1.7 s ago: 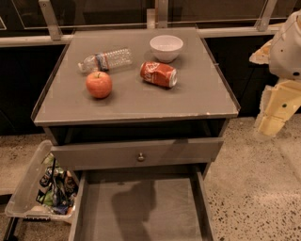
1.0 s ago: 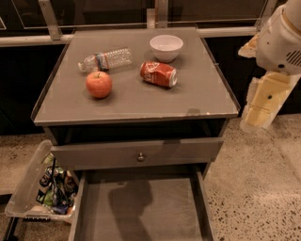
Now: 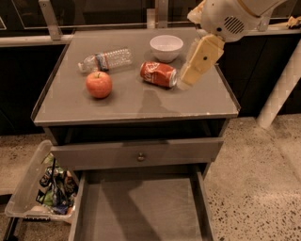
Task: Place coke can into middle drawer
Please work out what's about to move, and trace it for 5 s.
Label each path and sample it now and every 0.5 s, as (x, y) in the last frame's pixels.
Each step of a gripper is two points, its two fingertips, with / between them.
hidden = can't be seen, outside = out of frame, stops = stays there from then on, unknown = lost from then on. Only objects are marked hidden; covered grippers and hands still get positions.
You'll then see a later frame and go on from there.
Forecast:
red coke can: (159, 74) (159, 74) (159, 74) (159, 74) (159, 74) (159, 74) (159, 74) (159, 73) (158, 73) (159, 73) (170, 75)
robot gripper: (182, 87)/(189, 17) (181, 88)/(188, 18) (177, 89)/(183, 21) (172, 89)/(178, 27) (166, 89)/(176, 37) (162, 90)/(173, 48) (158, 90)/(168, 58) (159, 84)/(164, 64) (159, 84)/(164, 65) (160, 84)/(165, 64) (172, 86)/(176, 64)

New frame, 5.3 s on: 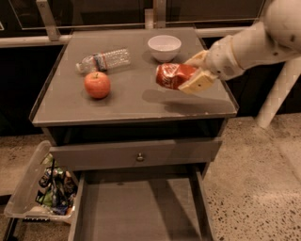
red coke can: (179, 77) (191, 89) (202, 100) (208, 116) (200, 138) (192, 161) (190, 171) (188, 174) (181, 183) (175, 192) (170, 192)
robot gripper: (182, 89)/(185, 65) (191, 103)/(198, 77) (201, 117)/(210, 90) (205, 133)/(216, 106) (197, 155)/(207, 130) (189, 176)/(199, 154) (187, 185)/(197, 165) (185, 188)/(195, 168) (179, 197)/(188, 177) (173, 205)/(182, 186) (168, 204)/(176, 187)

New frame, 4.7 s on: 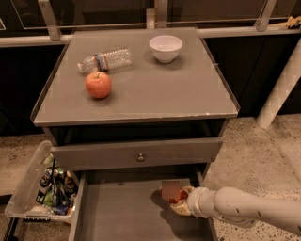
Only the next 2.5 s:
red coke can: (174, 193) (167, 192) (163, 190) (161, 188) stops
robot gripper: (172, 207)/(180, 189) (165, 203)/(174, 187) (161, 201)/(170, 185) (158, 199)/(167, 183) stops

